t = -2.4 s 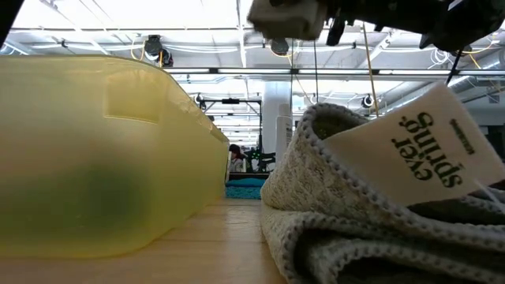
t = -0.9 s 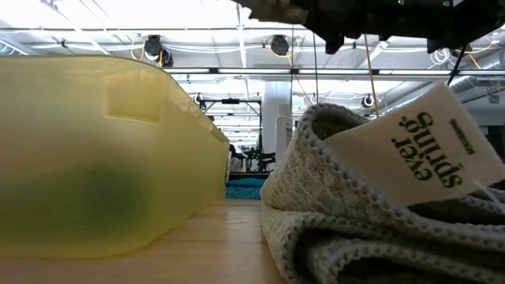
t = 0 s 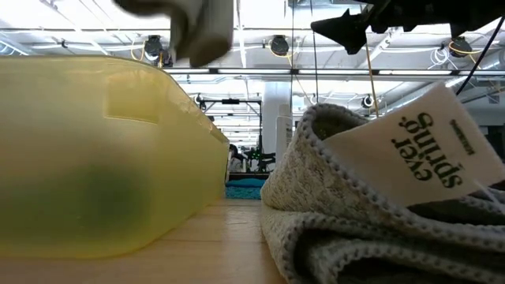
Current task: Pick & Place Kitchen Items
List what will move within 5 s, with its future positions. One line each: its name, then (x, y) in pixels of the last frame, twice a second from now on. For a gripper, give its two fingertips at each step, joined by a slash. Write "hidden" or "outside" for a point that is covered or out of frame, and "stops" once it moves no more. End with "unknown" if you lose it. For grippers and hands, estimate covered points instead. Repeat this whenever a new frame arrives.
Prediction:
gray waffle towel: (183, 20) (118, 35) (81, 52) (87, 75) (92, 97) (94, 114) (93, 128) (91, 141) (91, 149) stops
robot's left gripper: outside outside outside outside (114, 29)/(114, 29) (118, 98)/(118, 98) (128, 115)/(129, 118) (132, 89)/(140, 86) (105, 122)/(84, 106) (110, 106)/(90, 83) outside
robot's right gripper: outside/(314, 23) outside/(314, 26) outside/(315, 28) outside/(316, 32) outside/(316, 32) outside/(316, 33) outside/(316, 33) (328, 3)/(316, 36) (328, 3)/(317, 36) (328, 3)/(317, 36) (329, 8)/(317, 40)

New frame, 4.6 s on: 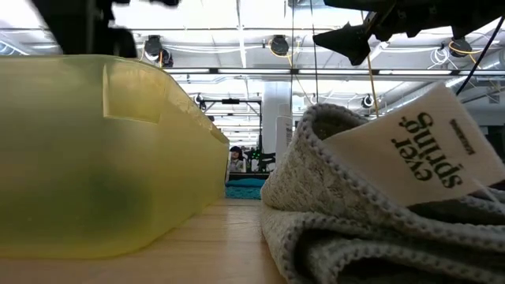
gray waffle towel with label: (387, 201) (387, 201) (387, 201) (387, 201) (388, 202) (386, 201) (374, 194) (356, 189) (328, 188) (306, 188) (306, 188)
robot's left gripper: (124, 78)/(109, 49) outside (174, 31)/(170, 16) (137, 33)/(133, 17) (139, 42)/(136, 28) stops
robot's right gripper: (328, 3)/(317, 36) (329, 8)/(317, 40) (332, 19)/(321, 50) (364, 33)/(332, 65) (346, 125)/(340, 127) (347, 191)/(347, 191) (341, 159)/(341, 159) (351, 199)/(351, 199) (331, 153)/(331, 153) (318, 103)/(318, 103) (330, 134)/(330, 145)

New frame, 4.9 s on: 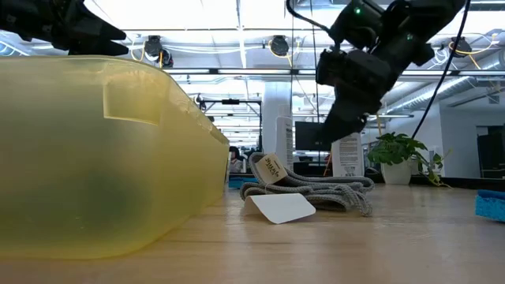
gray waffle towel with label: (306, 188) (306, 188) (304, 189) (309, 157) (315, 125) (320, 93) (327, 106) (342, 95) (332, 112) (328, 117) (328, 116)
robot's left gripper: (140, 40)/(138, 26) (140, 40)/(138, 26) (140, 40)/(138, 26) (140, 40)/(138, 26) (146, 34)/(144, 16) (191, 23)/outside (275, 7)/outside (298, 24)/outside outside (317, 10)/outside (325, 16)/outside
robot's right gripper: (326, 129)/(326, 138) (346, 173)/(348, 181) (344, 174)/(341, 189) (343, 185)/(341, 187) (344, 129)/(344, 129) (346, 35)/(345, 35) (348, 42)/(348, 42) (361, 28)/(361, 28) (349, 55)/(349, 55) (341, 46)/(341, 46) (343, 48)/(343, 48)

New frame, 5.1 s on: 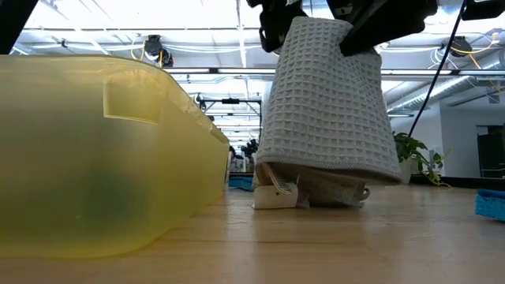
gray waffle towel with label: (327, 115) (328, 119) (328, 121) (314, 100) (265, 62) (199, 33) (67, 2) (71, 35) (91, 47) (103, 63) (71, 91)
robot's left gripper: (326, 18)/outside (325, 53)/(330, 23) (324, 48)/(326, 32) (314, 21)/(314, 20) outside outside outside outside outside outside (110, 53)/(110, 53)
robot's right gripper: (343, 48)/(343, 48) (345, 52)/(345, 52) (345, 51)/(345, 51) (347, 41)/(339, 43) outside outside outside outside outside stops

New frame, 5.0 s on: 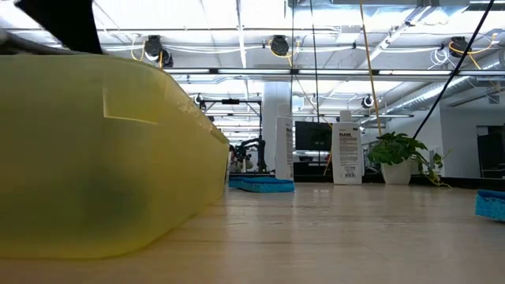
gray waffle towel with label: (71, 91) (67, 96) (67, 100) (67, 101) (67, 102) (67, 103) (67, 98) (67, 90) (67, 83) (70, 108) (71, 118)
robot's left gripper: (110, 53)/(110, 53) (120, 94)/(122, 95) (100, 114)/(106, 118) (108, 50)/(117, 46) (116, 47)/(103, 24) (88, 144)/(80, 139) (129, 29)/(128, 25) (108, 38)/(106, 33) (89, 23)/(77, 2) outside (149, 1)/outside

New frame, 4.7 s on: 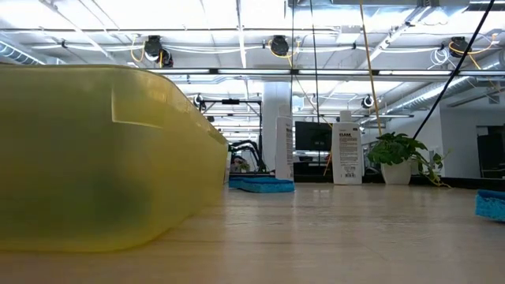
blue sponge: (496, 206) (496, 206) (496, 206) (496, 206) (496, 206) (496, 206) (486, 213) (462, 232) stops
white plastic bottle: hidden hidden hidden hidden hidden hidden hidden (401, 181) (389, 185) stops
robot's left gripper: outside (138, 25)/outside (116, 44)/(97, 17) (116, 54)/(100, 29) stops

